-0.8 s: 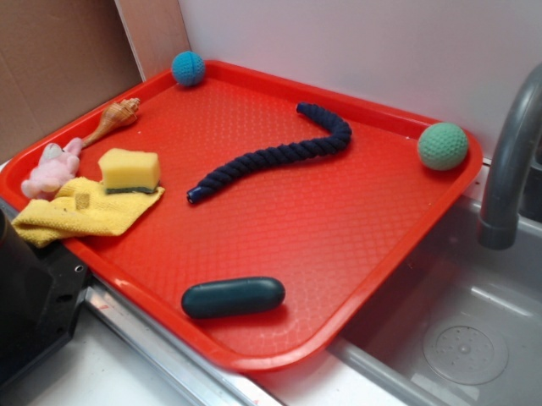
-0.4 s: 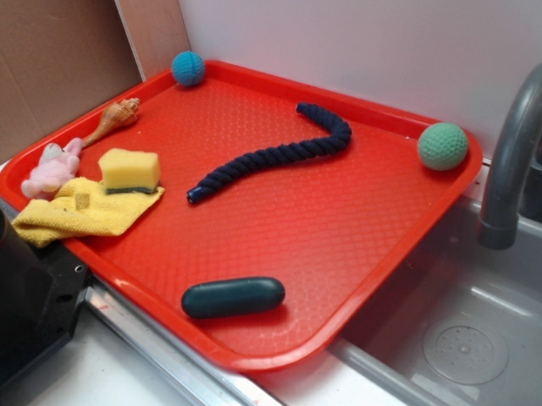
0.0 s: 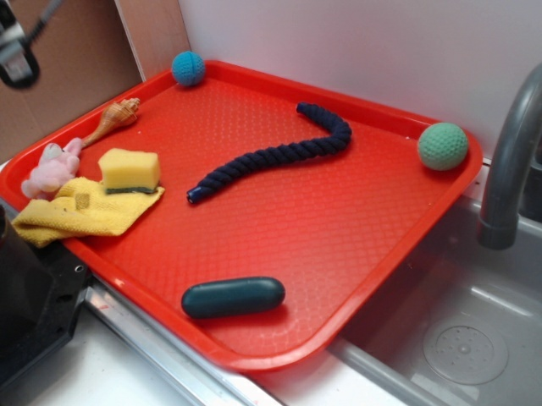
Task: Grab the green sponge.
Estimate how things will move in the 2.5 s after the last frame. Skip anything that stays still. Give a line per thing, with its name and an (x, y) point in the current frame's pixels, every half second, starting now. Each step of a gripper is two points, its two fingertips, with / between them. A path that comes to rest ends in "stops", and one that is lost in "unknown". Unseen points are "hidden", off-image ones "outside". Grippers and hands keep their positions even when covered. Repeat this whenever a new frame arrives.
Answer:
yellow and green sponge: (130, 171) (124, 175) (119, 180) (119, 169) (137, 98) (151, 41)
yellow cloth: (83, 211) (83, 213) (83, 215) (89, 213) (122, 194) (147, 178)
robot's right gripper: (24, 55)/(39, 78) (99, 131)/(107, 158) (128, 169)/(134, 202) (99, 194)/(105, 214) (77, 143)/(88, 152) (147, 38)/(160, 43)

